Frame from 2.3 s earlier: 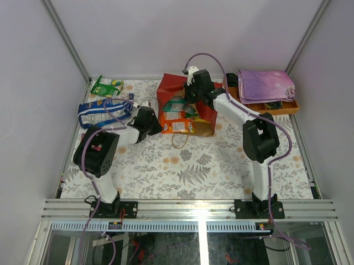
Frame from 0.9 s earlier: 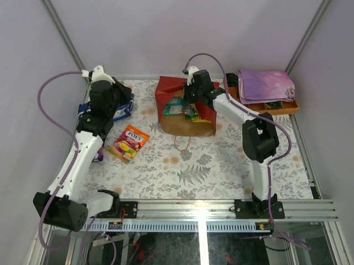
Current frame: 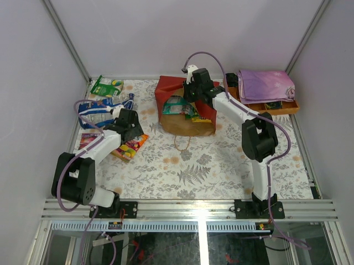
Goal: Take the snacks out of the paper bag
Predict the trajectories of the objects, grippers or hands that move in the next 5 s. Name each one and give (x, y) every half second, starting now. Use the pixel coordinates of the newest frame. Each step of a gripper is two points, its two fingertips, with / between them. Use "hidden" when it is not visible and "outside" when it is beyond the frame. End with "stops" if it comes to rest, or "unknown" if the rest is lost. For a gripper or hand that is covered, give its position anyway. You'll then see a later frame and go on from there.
red paper bag: (186, 106) (186, 106) (186, 106) (186, 106) (186, 106) (186, 106) (186, 106) (186, 106) (188, 107) (197, 109) (197, 109)
orange Fox's candy packet: (129, 144) (128, 144) (128, 144) (128, 143) (129, 141) (129, 139) (128, 142) (125, 146) (123, 149) stops
teal snack packet: (176, 105) (176, 105) (176, 105) (176, 105) (176, 106) (175, 106) (175, 106) (175, 106) (178, 107) (189, 110) (189, 109)
green and yellow Fox's candy packet: (198, 111) (197, 111) (197, 111) (197, 111) (197, 111) (197, 111) (197, 111) (197, 111) (199, 111) (210, 112) (211, 112)
left gripper: (140, 131)/(142, 135) (136, 133)/(137, 136) (135, 134)/(135, 137) (143, 129)/(145, 133) (144, 125)/(146, 130) (144, 121)/(147, 126) (149, 124)/(151, 130) (154, 128)/(156, 136) (159, 122)/(162, 134) (164, 81)/(170, 102) (158, 64)/(169, 82)
right gripper: (186, 99)/(189, 100) (186, 99)/(189, 100) (186, 99)/(189, 100) (186, 99)/(189, 101) (186, 99)/(189, 101) (186, 100)/(189, 101) (186, 100)/(189, 102) (186, 100)/(189, 102) (188, 101)/(191, 102) (197, 102)/(200, 104) (197, 104)/(200, 105)

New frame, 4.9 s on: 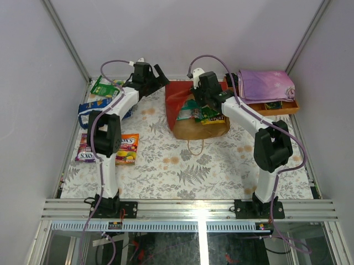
red paper bag: (197, 109) (194, 108) (193, 106) (193, 103) (192, 99) (193, 99) stops
teal snack packet: (190, 110) (186, 107) (184, 103) (180, 97) (177, 93) (177, 95) (179, 96) (179, 97) (179, 102) (179, 106) (180, 109)
green and yellow Fox's candy packet: (211, 112) (207, 114) (201, 113) hidden hidden hidden hidden hidden hidden (200, 111) (201, 111)
left gripper: (157, 65)/(168, 83) (164, 62)/(173, 81) (166, 60)/(173, 79) (162, 67)/(174, 86) (159, 83)/(176, 99) (164, 99)/(180, 112) (174, 98)/(185, 112) (176, 92)/(187, 106) (173, 97)/(185, 108) (171, 101)/(184, 111) (171, 104)/(185, 115)
right gripper: (198, 104)/(201, 105) (193, 103)/(196, 105) (190, 101)/(193, 103) (186, 98)/(189, 100) (183, 96)/(186, 98) (185, 97)/(188, 99) (187, 97)/(190, 98) (188, 97)/(191, 98) stops

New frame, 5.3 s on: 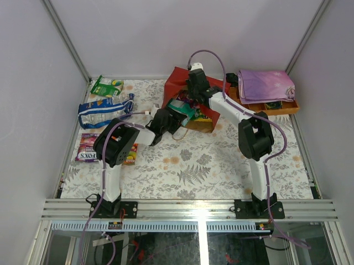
teal snack packet: (180, 111) (180, 111) (180, 111) (177, 118) (162, 111) (135, 84) (140, 88) stops
left gripper: (171, 106)/(186, 116) (172, 107)/(186, 115) (177, 111)/(187, 116) (182, 122)/(184, 124) (170, 117)/(171, 119) (145, 88)/(146, 91) (147, 89)/(149, 93) (150, 89)/(151, 92) (149, 83)/(145, 100) (148, 95)/(157, 111) (154, 115)/(175, 125)

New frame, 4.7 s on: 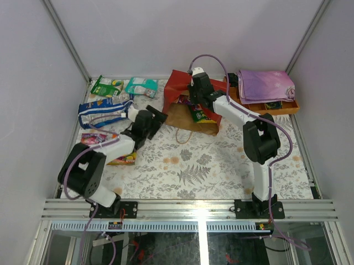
red paper bag: (193, 103) (193, 102) (195, 101) (196, 100) (196, 97) (197, 95) (197, 96) (197, 97) stops
left gripper: (148, 105)/(167, 116) (158, 122)/(181, 132) (169, 105)/(188, 125) (170, 102)/(188, 118) (178, 91)/(187, 105) (181, 90)/(187, 103) (182, 96)/(190, 110) (185, 102)/(194, 117) (187, 107)/(198, 124) (186, 107)/(191, 127) (185, 104)/(193, 125)
right gripper: (192, 100)/(195, 102) (192, 100)/(195, 102) (192, 98)/(195, 100) (195, 95)/(198, 96) (189, 97)/(192, 99) (185, 100)/(188, 101) (185, 99)/(187, 101) stops

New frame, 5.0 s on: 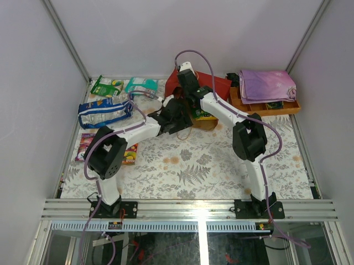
purple Fox's candy packet: hidden hidden hidden hidden hidden hidden hidden hidden hidden (175, 110) (166, 116)
green and yellow Fox's candy packet: (204, 109) (203, 109) (202, 108) (200, 108) (200, 108) (198, 108) (196, 108) (195, 109) (194, 109) stops
left gripper: (185, 104)/(192, 125) (184, 98)/(192, 117) (182, 93)/(189, 108) (180, 87)/(187, 100) (180, 87)/(187, 98) (180, 89)/(186, 97) (181, 91)/(184, 93) (182, 95)/(184, 97) (182, 99)/(183, 102) (172, 106)/(172, 109) (162, 112)/(162, 115)
right gripper: (185, 97)/(188, 98) (183, 98)/(186, 100) (182, 99)/(185, 101) (180, 101)/(183, 103) (180, 102)/(183, 103) (179, 102)/(182, 104) (180, 103)/(183, 105) (182, 100)/(185, 102) (185, 96)/(188, 97) (189, 93)/(192, 94) (190, 93)/(193, 95)

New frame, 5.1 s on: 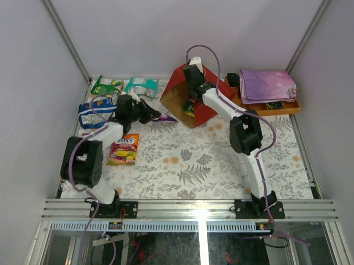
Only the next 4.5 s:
red paper bag: (196, 97) (196, 97) (196, 97) (196, 97) (195, 99) (200, 106) (201, 109) stops
purple Fox's candy packet: (163, 117) (159, 110) (147, 115) stops
green and yellow Fox's candy packet: (192, 107) (192, 107) (192, 107) (192, 108) (195, 111) (206, 118) stops
left gripper: (160, 113)/(160, 116) (157, 108)/(157, 111) (140, 113)/(139, 119) (137, 90)/(141, 111) (147, 72)/(152, 96) (156, 57)/(162, 79) (163, 59)/(170, 80) (166, 63)/(175, 83) (165, 66)/(176, 84) (158, 69)/(174, 82)
right gripper: (190, 93)/(193, 95) (190, 94)/(193, 96) (190, 94)/(193, 96) (190, 94)/(193, 96) (191, 97)/(193, 99) (199, 97)/(205, 110) (207, 98)/(217, 112) (219, 97)/(230, 108) (232, 93)/(243, 103) (232, 92)/(243, 104)

